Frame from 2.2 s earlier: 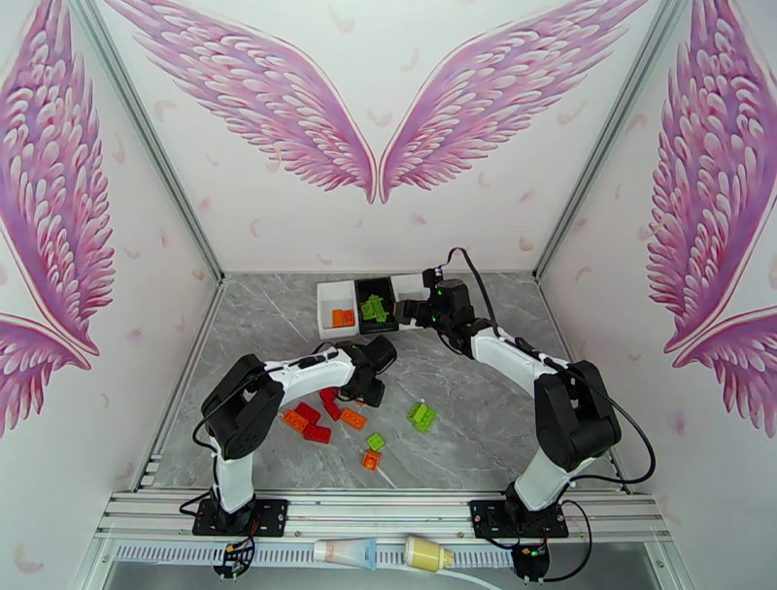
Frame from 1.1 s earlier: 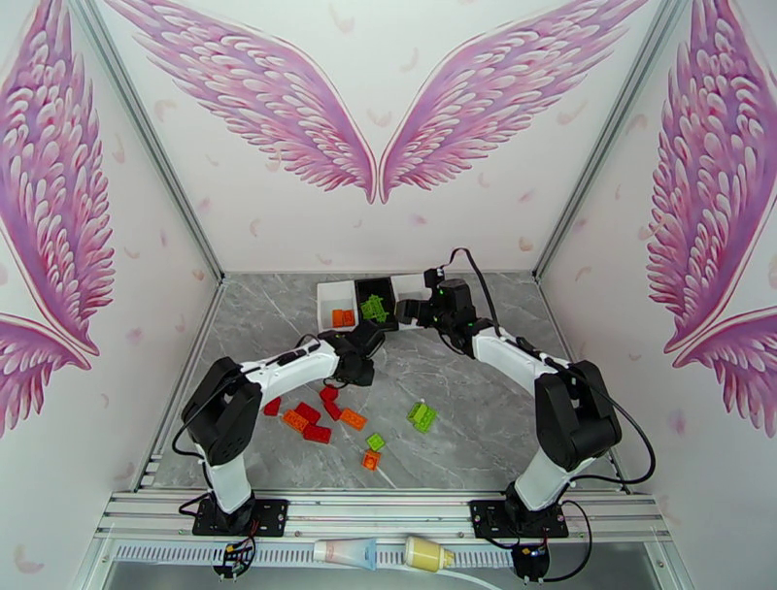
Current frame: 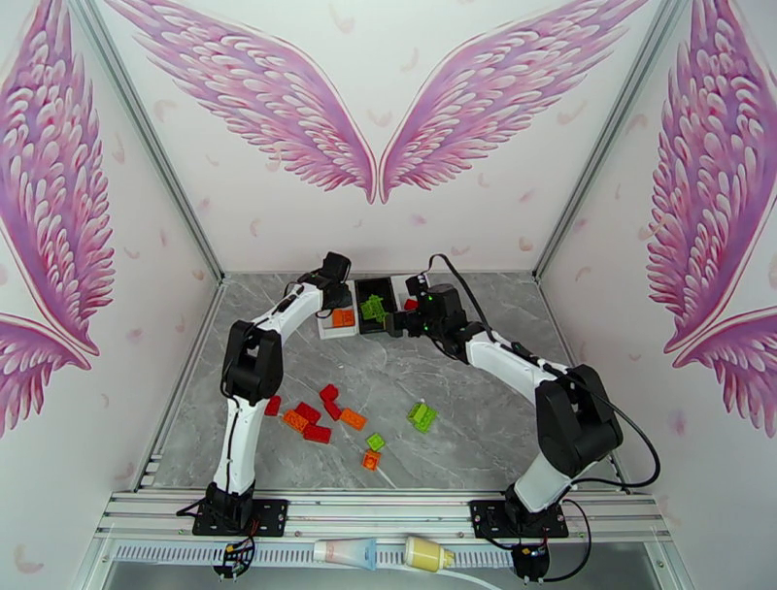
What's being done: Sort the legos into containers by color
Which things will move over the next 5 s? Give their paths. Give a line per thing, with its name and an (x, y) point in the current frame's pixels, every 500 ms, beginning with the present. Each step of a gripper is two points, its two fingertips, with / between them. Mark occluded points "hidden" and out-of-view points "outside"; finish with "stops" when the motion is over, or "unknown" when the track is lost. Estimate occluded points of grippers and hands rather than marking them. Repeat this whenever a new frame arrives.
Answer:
red lego brick: (333, 409) (333, 409) (333, 409) (333, 409) (333, 409) (333, 408) hidden hidden hidden (410, 306) (410, 312)
left gripper: (330, 302)/(344, 305) (309, 290)/(328, 299) (287, 278)/(313, 293) (266, 266)/(297, 288) (265, 267)/(297, 290) (265, 268)/(297, 291) (274, 272)/(311, 303) (327, 300)/(356, 339) (338, 305)/(364, 344) (350, 310)/(373, 348) (345, 314)/(362, 358)
right gripper: (388, 324)/(413, 287) (368, 352)/(382, 313) (347, 380)/(352, 339) (327, 408)/(322, 365) (329, 416)/(325, 388) (334, 414)/(328, 399) (353, 393)/(347, 380) (412, 335)/(410, 322) (406, 317)/(410, 300) (401, 299)/(410, 278) (401, 295)/(420, 260)

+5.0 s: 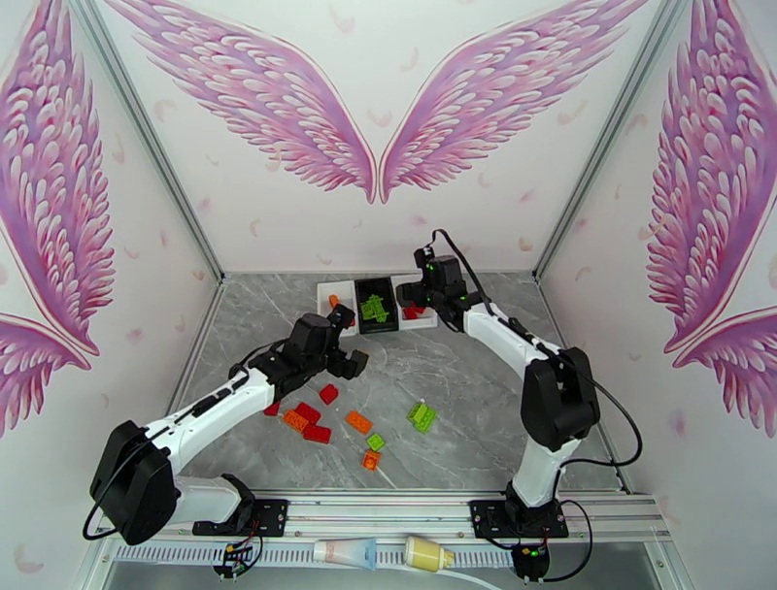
small red lego: (329, 393) (329, 393) (329, 393) (344, 366) (370, 320) hidden hidden (416, 300) stops
left gripper: (345, 314)/(362, 358) (330, 362)/(347, 388) (322, 385)/(338, 399) (338, 361)/(350, 374) (366, 312)/(374, 329) (387, 288)/(393, 306) (403, 280)/(408, 298) (388, 268)/(401, 300) (353, 272)/(375, 308) (289, 299)/(324, 330) (277, 301)/(313, 333)
right gripper: (401, 295)/(420, 260) (396, 319)/(413, 280) (397, 319)/(414, 280) (405, 318)/(424, 279) (417, 315)/(441, 277) (423, 314)/(449, 276) (425, 314)/(450, 276) (420, 322)/(444, 281) (405, 342)/(424, 298) (356, 397)/(356, 350) (356, 435)/(344, 390)

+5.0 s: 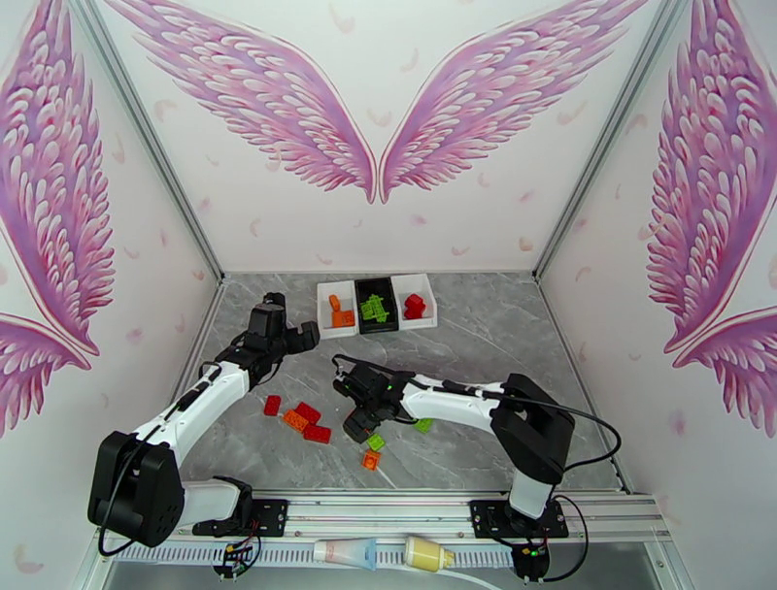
orange lego brick: (358, 421) hidden hidden hidden hidden (338, 298) (334, 306) (333, 320) stops
left gripper: (277, 301)/(313, 333) (278, 301)/(315, 333) (281, 303)/(316, 335) (282, 308)/(315, 342) (281, 313)/(315, 345) (280, 316)/(314, 347) (279, 319)/(313, 351) (271, 334)/(303, 366) (261, 364)/(294, 381) (255, 396)/(289, 395) (262, 399)/(284, 399)
right gripper: (356, 435)/(344, 390) (357, 434)/(348, 402) (363, 426)/(354, 411) (364, 406)/(357, 392) (350, 349)/(348, 332) (335, 311)/(339, 292) (329, 312)/(335, 286) (334, 322)/(343, 281) (348, 348)/(351, 303) (350, 351)/(352, 306) (356, 349)/(360, 304)

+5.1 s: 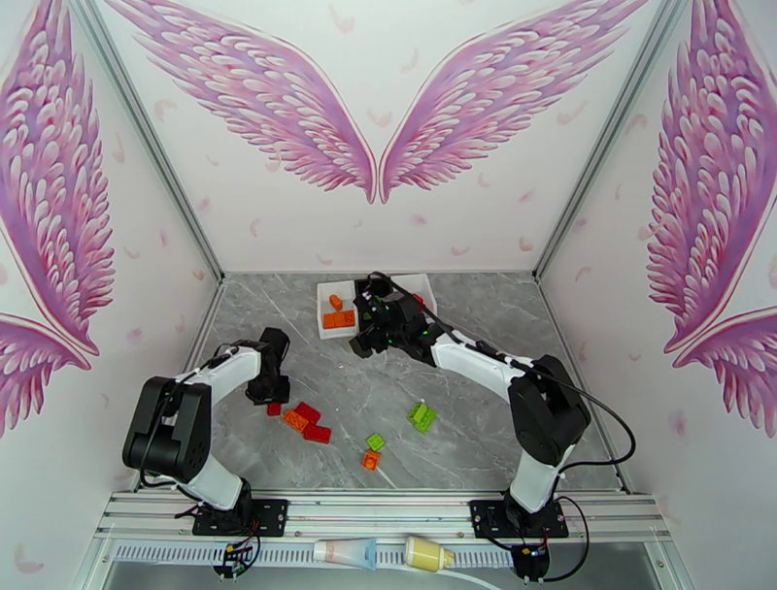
red lego brick: (274, 405) hidden hidden hidden hidden (416, 305) stops
left gripper: (263, 399)/(283, 399) (288, 359)/(305, 364) (342, 315)/(355, 324) (386, 279)/(395, 291) (393, 269)/(406, 288) (389, 263)/(408, 290) (362, 266)/(388, 300) (334, 283)/(361, 316) (328, 282)/(353, 316) stops
right gripper: (357, 348)/(362, 303) (374, 339)/(387, 294) (391, 333)/(413, 292) (408, 329)/(435, 290) (413, 329)/(441, 290) (415, 331)/(442, 292) (414, 350)/(431, 308) (404, 396)/(395, 350) (409, 420)/(388, 378) (411, 423)/(389, 386) (413, 420)/(399, 399)

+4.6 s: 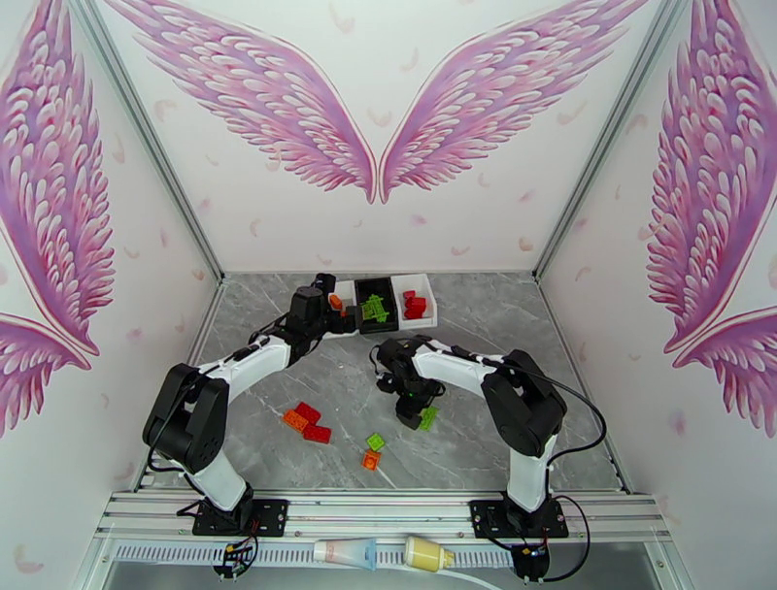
green lego brick: (418, 413) hidden hidden hidden hidden hidden (380, 310) stops
red lego brick: (307, 413) (307, 413) (307, 413) (307, 413) (307, 413) (307, 413) (307, 413) (307, 413) (307, 413) (306, 414) (317, 395)
left gripper: (328, 283)/(352, 317) (328, 283)/(352, 317) (327, 299)/(351, 335) (326, 315)/(350, 352) (319, 320)/(344, 357) (312, 324)/(335, 361) (303, 348)/(327, 382) (294, 382)/(327, 404) (289, 397)/(328, 415) (293, 403)/(322, 418) (302, 385)/(331, 399)
right gripper: (412, 424)/(390, 387) (413, 419)/(402, 402) (398, 374)/(393, 355) (383, 328)/(384, 309) (373, 316)/(378, 290) (368, 320)/(374, 283) (373, 348)/(378, 301) (375, 358)/(378, 310) (375, 361)/(378, 312) (376, 363)/(379, 314) (385, 361)/(395, 313)

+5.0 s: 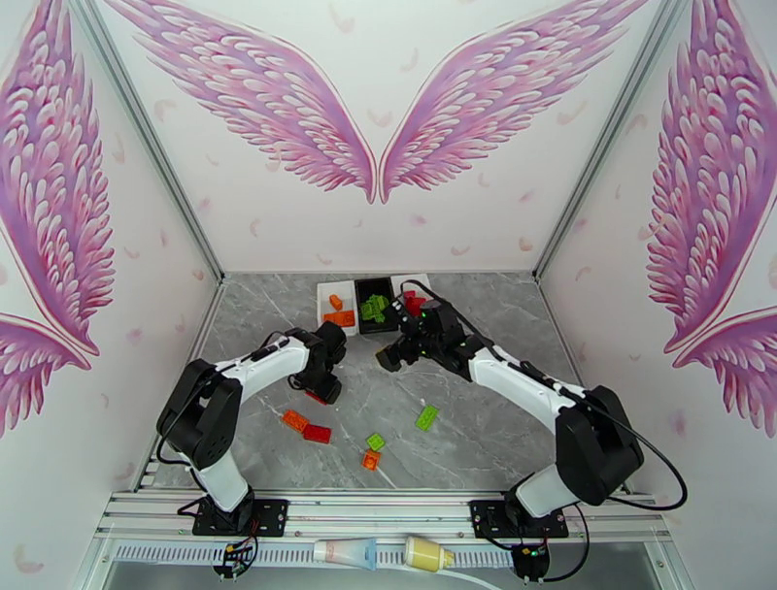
red lego brick: (317, 395) hidden (402, 283) (403, 288) (403, 294) (404, 300) stops
green lego brick: (426, 418) (426, 418) (426, 418) (426, 418) (426, 418) (426, 418) (426, 418) (426, 418) (425, 418) (409, 377) (393, 337)
left gripper: (302, 385)/(331, 399) (354, 314)/(367, 336) (389, 275)/(401, 299) (391, 266)/(403, 295) (384, 265)/(398, 299) (378, 264)/(392, 304) (359, 300)/(375, 342) (359, 337)/(369, 382) (361, 341)/(369, 386) (350, 344)/(361, 389) (340, 347)/(354, 392)
right gripper: (385, 361)/(395, 313) (404, 342)/(425, 299) (416, 339)/(439, 298) (422, 343)/(446, 302) (426, 347)/(452, 308) (430, 352)/(458, 313) (418, 375)/(446, 346) (409, 403)/(441, 401) (415, 413)/(435, 419) (400, 374)/(418, 379) (384, 336)/(402, 338)

